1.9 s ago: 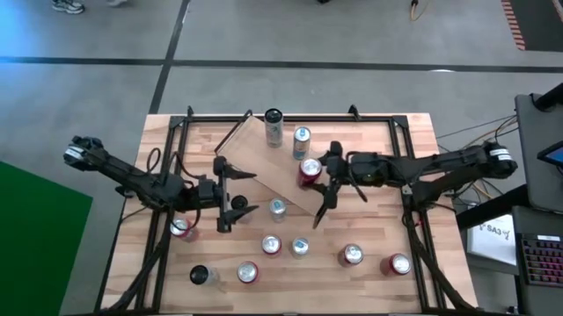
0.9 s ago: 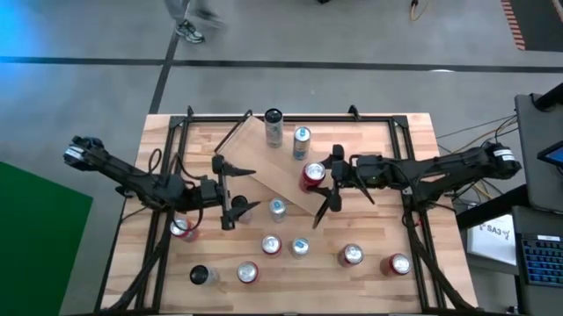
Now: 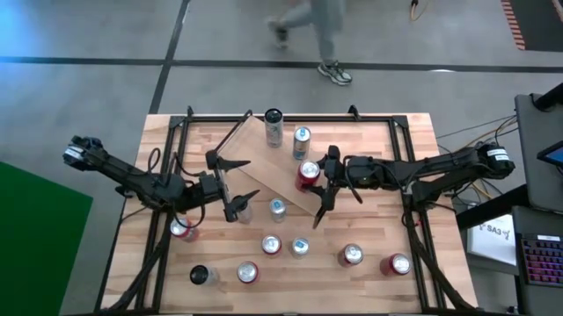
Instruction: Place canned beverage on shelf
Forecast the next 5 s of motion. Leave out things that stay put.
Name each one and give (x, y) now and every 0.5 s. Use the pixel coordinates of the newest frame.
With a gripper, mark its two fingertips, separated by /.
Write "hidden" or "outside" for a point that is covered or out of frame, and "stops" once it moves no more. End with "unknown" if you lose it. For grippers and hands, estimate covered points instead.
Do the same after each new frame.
robot's left gripper: (250, 162)/(259, 189) (250, 162)/(259, 189) (250, 163)/(259, 189) (250, 162)/(259, 189) (252, 165)/(261, 191) (273, 177)/(280, 198) (291, 176)/(292, 177) (302, 175)/(302, 175) (304, 173)/(304, 173) (278, 182)/(278, 182) (255, 179)/(255, 179)
robot's right gripper: (301, 184)/(304, 167) (303, 185)/(305, 168) (303, 185)/(307, 166) (305, 184)/(310, 163) (316, 175)/(320, 153) (318, 164)/(321, 150) (319, 158)/(320, 158) (320, 160)/(320, 160) (320, 167)/(320, 167) (306, 182)/(306, 182) (295, 185)/(295, 184)

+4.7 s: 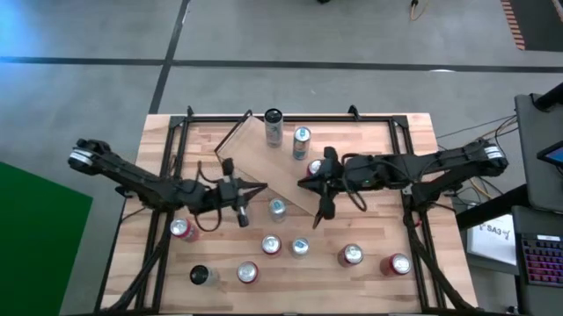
robot's left gripper: (267, 184)/(267, 184) (251, 178)/(251, 178) (252, 178)/(252, 178) (252, 178)/(252, 178) (248, 171)/(248, 171) stops
robot's right gripper: (298, 184)/(298, 183) (299, 186)/(299, 186) (313, 173)/(313, 173) (311, 171)/(311, 171) (304, 160)/(304, 160) (328, 151)/(328, 151) (330, 154)/(330, 154) (329, 155)/(330, 154) (326, 156)/(327, 156) (325, 157)/(325, 157) (331, 156)/(331, 156)

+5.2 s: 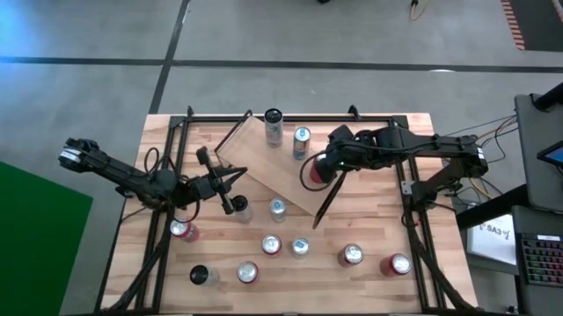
robot's right gripper: (330, 156)/(331, 156) (317, 154)/(317, 154) (307, 153)/(307, 153) (300, 162)/(300, 162) (305, 159)/(305, 159) (310, 157)/(310, 157) (313, 155)/(313, 155) (310, 150)/(311, 150) (323, 137)/(323, 137) (345, 142)/(345, 142) (354, 155)/(354, 155)

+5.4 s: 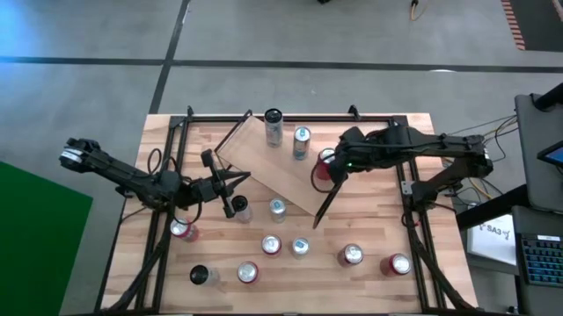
robot's left gripper: (251, 173)/(251, 173) (251, 173)/(251, 173) (254, 191)/(254, 191) (289, 188)/(289, 188) (317, 186)/(317, 186) (318, 179)/(318, 179) (317, 173)/(317, 173) (315, 167)/(315, 167) stops
robot's right gripper: (344, 159)/(344, 159) (341, 167)/(341, 167) (346, 168)/(346, 168) (355, 149)/(355, 148) (352, 150)/(352, 149) (345, 154)/(346, 154) (338, 160)/(338, 160) (335, 165)/(335, 165) (343, 162)/(343, 162) (344, 149)/(344, 149) (338, 158)/(338, 158)

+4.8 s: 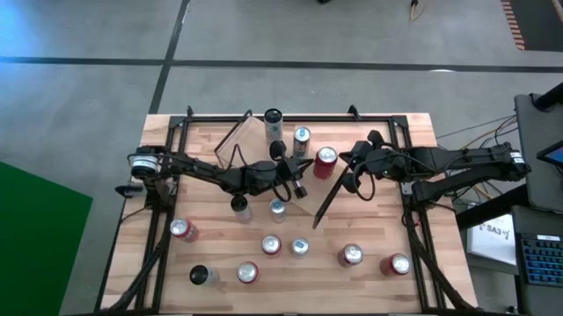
robot's left gripper: (313, 161)/(313, 161) (316, 165)/(316, 165) (316, 165)/(316, 165) (319, 163)/(319, 163) (318, 188)/(318, 188) (323, 175)/(323, 175) (321, 174)/(321, 174) (312, 179)/(312, 179) (284, 168)/(284, 168) (254, 157)/(254, 157) (246, 155)/(246, 155)
robot's right gripper: (339, 155)/(339, 154) (341, 161)/(341, 160) (344, 166)/(344, 166) (345, 167)/(345, 166) (346, 167)/(346, 167) (346, 167)/(346, 167) (344, 169)/(344, 169) (343, 181)/(343, 181) (322, 166)/(322, 166) (301, 136)/(301, 136) (295, 128)/(295, 128)

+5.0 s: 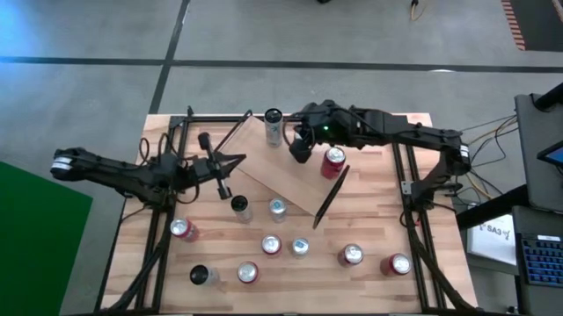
robot's right gripper: (295, 128)/(295, 128) (302, 134)/(302, 134) (304, 136)/(304, 136) (305, 136)/(305, 136) (300, 126)/(301, 126) (301, 129)/(301, 129) (302, 135)/(302, 135) (306, 138)/(306, 137) (304, 129)/(304, 128) (311, 133)/(311, 133) (312, 138)/(312, 138)

